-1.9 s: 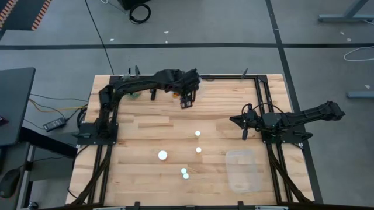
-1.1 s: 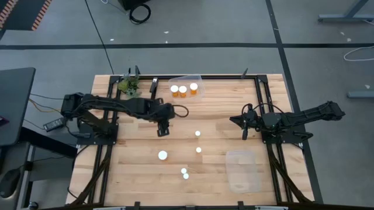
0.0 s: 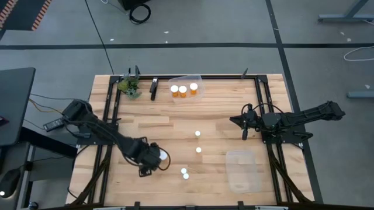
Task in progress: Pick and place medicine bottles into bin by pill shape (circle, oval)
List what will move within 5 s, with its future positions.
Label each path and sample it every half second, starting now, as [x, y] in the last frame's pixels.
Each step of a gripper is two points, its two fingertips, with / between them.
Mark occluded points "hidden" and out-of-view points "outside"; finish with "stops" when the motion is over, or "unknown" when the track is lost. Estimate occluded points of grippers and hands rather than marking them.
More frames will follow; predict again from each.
orange pill bottle with white cap: [162, 155] hidden hidden hidden hidden hidden hidden hidden hidden hidden [182, 129]
robot's left gripper: [147, 154]/[149, 165] [154, 157]/[155, 170] [160, 154]/[160, 167] [160, 155]/[160, 166] [160, 156]/[160, 164] [160, 157]/[160, 165] [163, 155]/[163, 166] [166, 154]/[166, 163] [168, 152]/[168, 161] [171, 144]/[172, 152] [181, 128]/[182, 136]

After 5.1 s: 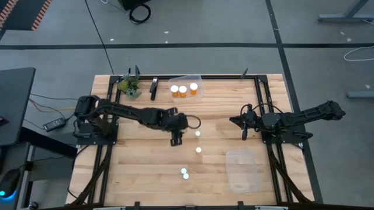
orange pill bottle with white cap: [182, 129] [187, 107] [187, 96] [188, 90] [189, 92] [188, 92] [188, 93] [187, 90] [187, 91] stops
robot's left gripper: [182, 124]/[184, 132] [186, 103]/[188, 110] [189, 87]/[193, 93] [187, 87]/[191, 93] [187, 89]/[191, 95] [188, 89]/[191, 95] [188, 89]/[190, 96] [186, 85]/[189, 91] [187, 90]/[190, 96] [183, 91]/[187, 97] [183, 91]/[186, 96]

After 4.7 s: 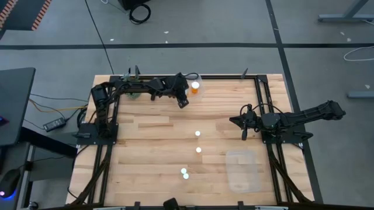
robot's left gripper: [183, 90]/[186, 96] [182, 91]/[186, 98] [182, 91]/[186, 99] [184, 91]/[188, 98] [189, 96]/[191, 102] [186, 106]/[187, 113] [178, 116]/[179, 123] [168, 124]/[169, 131] [161, 125]/[162, 131] [157, 122]/[157, 129] [153, 118]/[153, 124]

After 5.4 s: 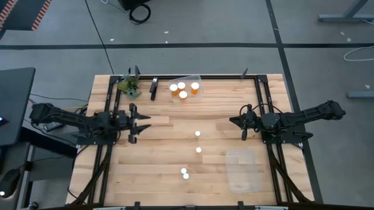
robot's right gripper: [229, 119]/[229, 118] [229, 118]/[230, 117] [229, 118]/[229, 117] [229, 118]/[229, 117] [227, 112]/[227, 111] [213, 115]/[214, 114] [205, 123]/[206, 120] [197, 128]/[200, 122] [193, 132]/[196, 126] stops

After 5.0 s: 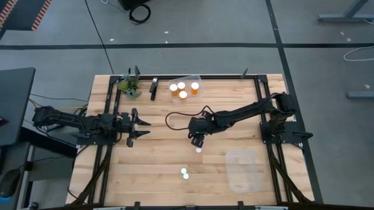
robot's right gripper: [193, 134]/[196, 128] [195, 137]/[197, 131] [196, 136]/[198, 132] [198, 136]/[199, 132] [201, 138]/[202, 133] [208, 146]/[210, 142] [215, 160]/[217, 155] [227, 163]/[230, 158] [234, 163]/[237, 159] stops

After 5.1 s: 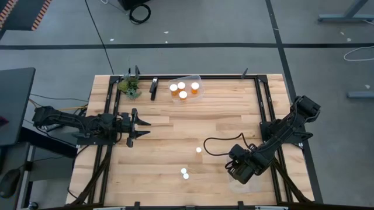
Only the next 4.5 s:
robot's right gripper: [235, 165]/[240, 160] [235, 163]/[240, 157] [227, 158]/[232, 152] [216, 156]/[220, 150] [209, 152]/[213, 146] [200, 152]/[203, 146] [194, 150]/[196, 143] [195, 152]/[196, 145] [198, 151]/[199, 147] [200, 153]/[201, 149]

